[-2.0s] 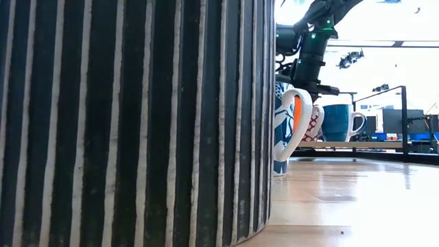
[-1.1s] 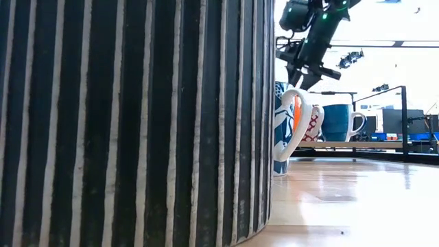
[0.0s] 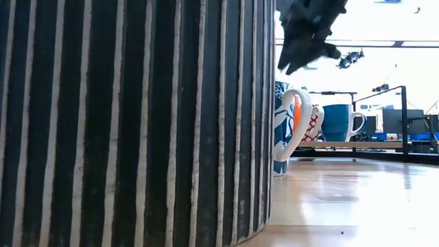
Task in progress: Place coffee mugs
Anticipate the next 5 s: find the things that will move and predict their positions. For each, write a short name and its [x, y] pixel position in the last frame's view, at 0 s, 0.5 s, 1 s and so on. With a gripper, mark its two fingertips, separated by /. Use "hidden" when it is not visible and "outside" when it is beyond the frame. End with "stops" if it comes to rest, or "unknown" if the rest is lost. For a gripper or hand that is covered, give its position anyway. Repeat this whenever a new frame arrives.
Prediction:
robot's left gripper: [42, 59]/[34, 52] [44, 57]/[36, 49] [44, 57]/[36, 49] [44, 57]/[36, 49] [102, 34]/[98, 25] [137, 77]/[134, 72] [161, 92]/[157, 89] [161, 106]/[157, 105] [172, 120]/[167, 121] [206, 105]/[202, 105] [213, 104]/[210, 104]
robot's right gripper: [281, 71]/[286, 75] [278, 104]/[285, 106] [283, 107]/[290, 108] [284, 106]/[291, 109] [387, 104]/[393, 103] [422, 97]/[431, 95] outside outside outside outside outside

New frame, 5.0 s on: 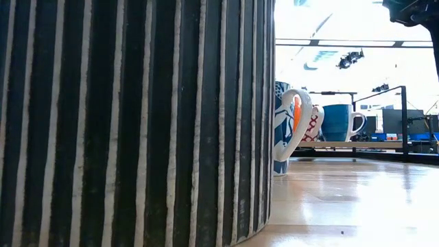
robot's left gripper: [213, 104]/[210, 104] [217, 110]/[213, 111] [200, 81]/[195, 80] [132, 93]/[126, 92] [149, 110]/[148, 110] [177, 105]/[177, 105] [205, 110]/[205, 110] [227, 101]/[227, 101] [217, 107]/[217, 107] [161, 93]/[161, 93] [26, 79]/[26, 79]
robot's right gripper: outside outside outside [426, 84]/outside [425, 84]/[438, 87] [431, 85]/outside [431, 85]/outside [431, 85]/outside [429, 84]/outside [388, 76]/[399, 80] [292, 67]/[299, 70]

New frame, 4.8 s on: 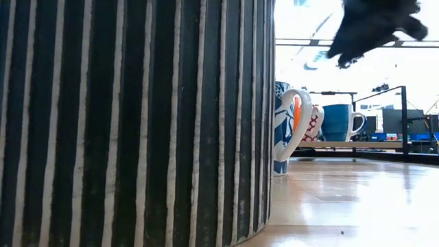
yellow patterned mug: hidden hidden hidden hidden hidden hidden hidden hidden [251, 43] [297, 51] [359, 66]
robot's left gripper: [76, 80]/[76, 80] [36, 67]/[36, 67] [42, 72]/[42, 72] [44, 74]/[44, 74] [44, 74]/[44, 74] [37, 71]/[37, 71] [36, 70]/[36, 70] [46, 69]/[46, 69] stops
robot's right gripper: [329, 59]/[337, 63] [260, 72]/[266, 78] [247, 61]/[254, 65] [255, 87]/[261, 89] [255, 102]/[262, 102] [252, 123]/[259, 123] [251, 133]/[256, 133] [246, 128]/[246, 128] [257, 72]/[257, 72] [304, 39]/[304, 39] [371, 69]/[371, 69]

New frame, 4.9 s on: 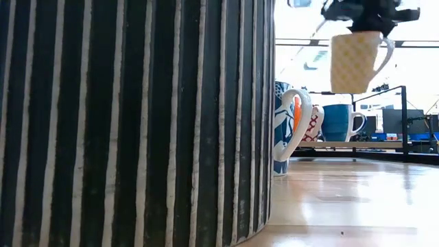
yellow patterned mug: [359, 62] [361, 82] [364, 102] [365, 117] [361, 118] stops
robot's right gripper: [363, 62]/[363, 62] [375, 82]/[375, 82] [369, 103]/[369, 103] [370, 110]/[370, 110] [371, 111]/[371, 111] [367, 112]/[369, 111] [366, 112]/[372, 110] [366, 111]/[372, 109] [363, 107]/[368, 105] [342, 81]/[347, 83] [356, 56]/[360, 61]

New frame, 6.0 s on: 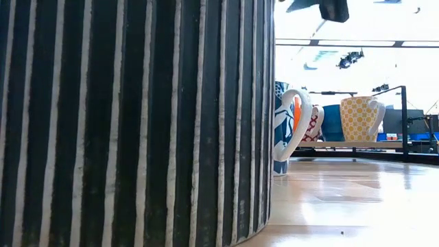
blue and white floral mug: [269, 128] [269, 128] [269, 128] [269, 128] [269, 128] [273, 128] [293, 126] [315, 112] [337, 99] [332, 100] [326, 105]
robot's left gripper: [50, 67]/[50, 67] [50, 67]/[50, 67] [50, 67]/[50, 67] [50, 66]/[50, 66] [51, 65]/[51, 65] [51, 65]/[51, 65] [52, 65]/[52, 65] [55, 64]/[55, 64] [59, 63]/[59, 63] stops
robot's right gripper: [282, 4]/[286, 13] [248, 27]/[253, 33] [269, 67]/[274, 71] [271, 87]/[276, 90] [274, 105]/[279, 107] [274, 125]/[280, 125] [300, 108]/[300, 108] [341, 63]/[341, 63] [355, 85]/[355, 85] [336, 92]/[336, 92] [331, 95]/[331, 95]

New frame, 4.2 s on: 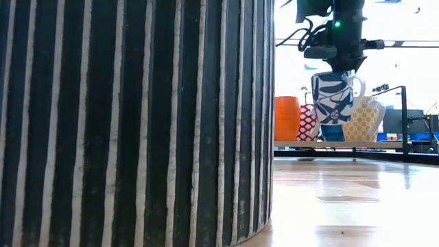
blue and white floral mug: [336, 97] [330, 102] [323, 108] [324, 115] [322, 118] stops
robot's right gripper: [343, 89]/[343, 89] [330, 93]/[330, 93] [329, 99]/[329, 99] [330, 108]/[330, 108] [329, 110]/[330, 110] [328, 111]/[332, 109] [326, 100]/[330, 99] [298, 77]/[302, 78] [268, 85]/[272, 86] [277, 42]/[279, 44] [259, 16]/[259, 19]

